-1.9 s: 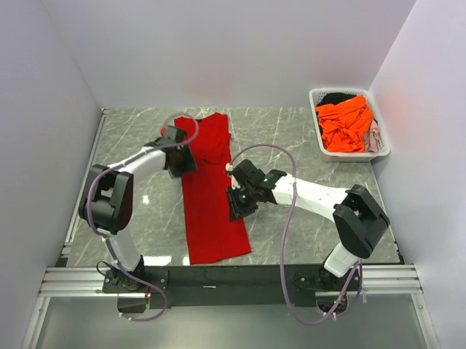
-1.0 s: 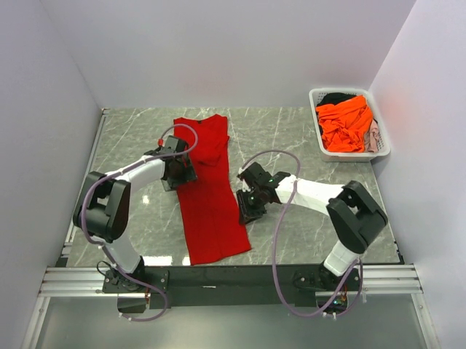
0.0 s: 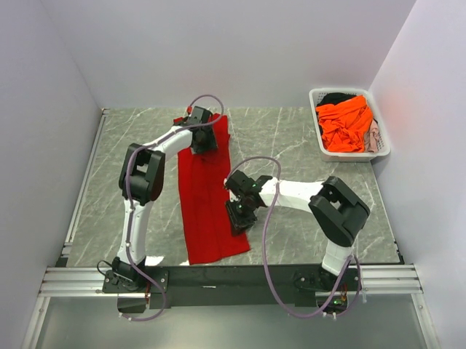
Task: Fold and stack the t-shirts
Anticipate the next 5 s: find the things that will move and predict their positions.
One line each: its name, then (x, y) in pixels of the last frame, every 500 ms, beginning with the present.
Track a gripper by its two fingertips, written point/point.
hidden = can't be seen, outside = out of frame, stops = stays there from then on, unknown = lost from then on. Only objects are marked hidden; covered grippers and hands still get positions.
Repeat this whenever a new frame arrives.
red t-shirt: (209, 188) (213, 183) (213, 182) (213, 182) (213, 182) (213, 182) (214, 180) (214, 173) (213, 163) stops
robot's left gripper: (203, 153)/(215, 150) (211, 144)/(226, 140) (193, 139)/(213, 132) (168, 219)/(189, 210) (181, 240)/(194, 235) (187, 248)/(195, 246) (195, 255)/(195, 255) (190, 201)/(190, 201) (187, 169)/(187, 169) (188, 170)/(188, 170) (182, 174)/(190, 171)
robot's right gripper: (233, 234)/(237, 233) (234, 232)/(241, 230) (241, 234)/(252, 232) (240, 245)/(246, 244) (242, 245)/(242, 245) (242, 245)/(242, 245) (247, 249)/(247, 249) (242, 200)/(242, 200) (239, 173)/(239, 173) (238, 171)/(238, 171) (238, 173)/(242, 172)

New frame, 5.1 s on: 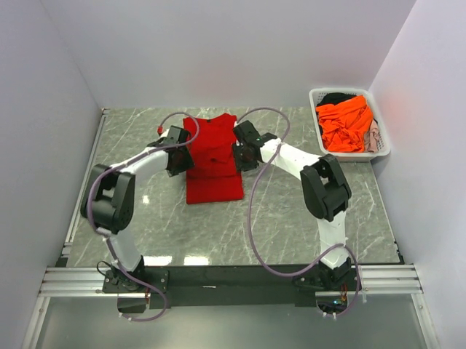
red t-shirt: (213, 160) (213, 160) (213, 160) (212, 162) (211, 168) (210, 170) (210, 169) (209, 168) stops
robot's left gripper: (178, 173)/(190, 168) (199, 183)/(201, 182) (202, 195)/(203, 195) (202, 199)/(204, 198) (194, 198)/(202, 195) (199, 184)/(202, 183) (189, 160)/(192, 158) (189, 167)/(191, 165) (181, 161)/(185, 156) (174, 164)/(183, 157) (186, 197)/(189, 194)
robot's right gripper: (238, 170)/(243, 170) (228, 171)/(228, 171) (220, 182)/(220, 182) (219, 154)/(219, 154) (224, 164)/(226, 164) (222, 173)/(224, 173) (223, 176)/(225, 176) (222, 168)/(223, 169) (229, 162)/(230, 163) (220, 174)/(222, 175) (221, 197)/(223, 198)

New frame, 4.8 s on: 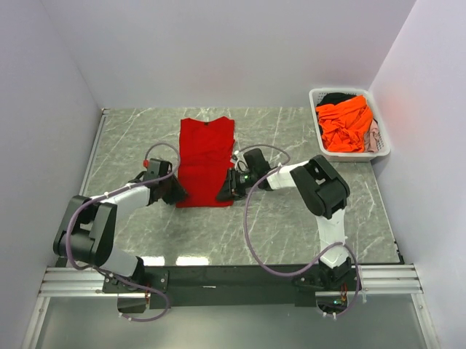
red t-shirt: (206, 164) (205, 173) (206, 177) (206, 177) (206, 177) (206, 177) (206, 177) (205, 178) (205, 179) (205, 179) (221, 203)
robot's left gripper: (183, 198)/(188, 194) (188, 212)/(192, 209) (182, 196)/(188, 192) (185, 182)/(188, 181) (174, 174)/(181, 170) (169, 200)/(188, 190) (177, 228)/(195, 220) (180, 232)/(197, 224) (187, 229)/(196, 225) (191, 229)/(196, 227) (202, 254)/(202, 254)
robot's right gripper: (217, 198)/(219, 199) (229, 203)/(232, 204) (241, 197)/(246, 198) (246, 200)/(251, 200) (250, 200)/(255, 200) (243, 203)/(252, 203) (241, 208)/(249, 207) (241, 212)/(241, 212) (240, 214)/(240, 214) (240, 214)/(240, 214) (258, 243)/(258, 243)

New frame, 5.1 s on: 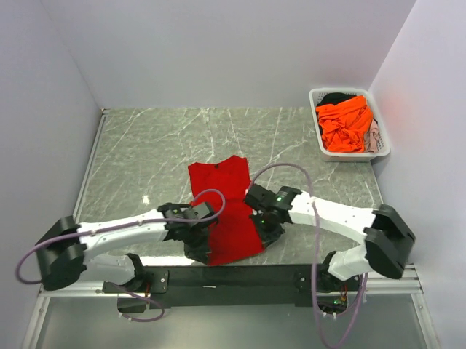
red t-shirt: (226, 211) (228, 195) (226, 189) (224, 186) (223, 185) (222, 184) (221, 181) stops
robot's left gripper: (207, 262)/(207, 262) (206, 217)/(206, 217) (198, 194)/(198, 194) (192, 179)/(192, 179) (192, 176)/(192, 176) (189, 174)/(192, 173) (181, 172)/(200, 164) (199, 170)/(208, 166) (199, 158)/(207, 153) (193, 151)/(208, 143) (203, 201)/(208, 198)
robot's right gripper: (264, 245)/(264, 245) (262, 203)/(262, 203) (251, 175)/(251, 175) (243, 162)/(243, 162) (240, 159)/(240, 159) (239, 159)/(241, 159) (240, 154)/(248, 153) (226, 159)/(230, 159) (228, 153)/(231, 155) (233, 150)/(236, 152) (233, 196)/(235, 197)

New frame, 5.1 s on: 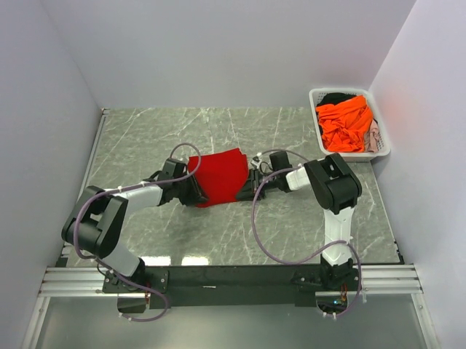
red t-shirt: (220, 178) (220, 178) (221, 178) (221, 178) (221, 178) (221, 178) (219, 178) (230, 172) (255, 176) (291, 189) (318, 196)
robot's left gripper: (203, 201)/(207, 198) (194, 197)/(203, 191) (196, 198)/(202, 194) (161, 184)/(177, 174) (137, 182)/(157, 172) (139, 183)/(159, 174) (140, 183)/(159, 174) (140, 182)/(160, 173) (141, 183)/(160, 174) (138, 179)/(157, 170) (138, 179)/(157, 170)
robot's right gripper: (236, 197)/(237, 198) (240, 185)/(241, 186) (237, 184)/(238, 185) (250, 174)/(256, 176) (242, 182)/(254, 183) (243, 186)/(255, 186) (243, 186)/(243, 186) (254, 174)/(254, 174) (282, 181)/(282, 181) (317, 195)/(317, 195) (355, 198)/(363, 198)

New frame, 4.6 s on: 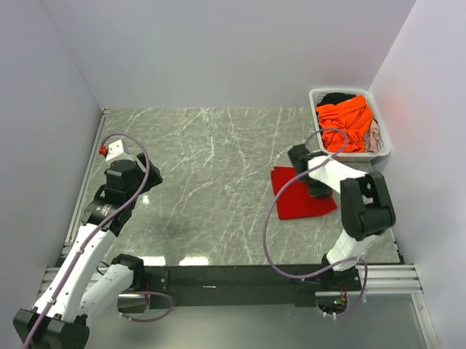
red t-shirt: (301, 193) (323, 197) (336, 199) (337, 199) (344, 199) (356, 198) stops
robot's left gripper: (137, 178)/(157, 170) (138, 179)/(157, 171) (139, 180)/(158, 172) (139, 180)/(158, 172) (139, 180)/(158, 172) (139, 181)/(158, 173) (139, 181)/(158, 173) (135, 180)/(155, 171) (107, 187)/(130, 172) (93, 195)/(114, 178) (93, 194)/(114, 177)
robot's right gripper: (330, 196)/(330, 196) (352, 198)/(363, 198) (308, 192)/(319, 192) (303, 199)/(307, 198) (318, 201)/(318, 201) (331, 202)/(331, 202) (320, 201)/(328, 195) (309, 165)/(327, 166) (345, 183)/(368, 191) (337, 184)/(361, 190) (336, 183)/(360, 188)

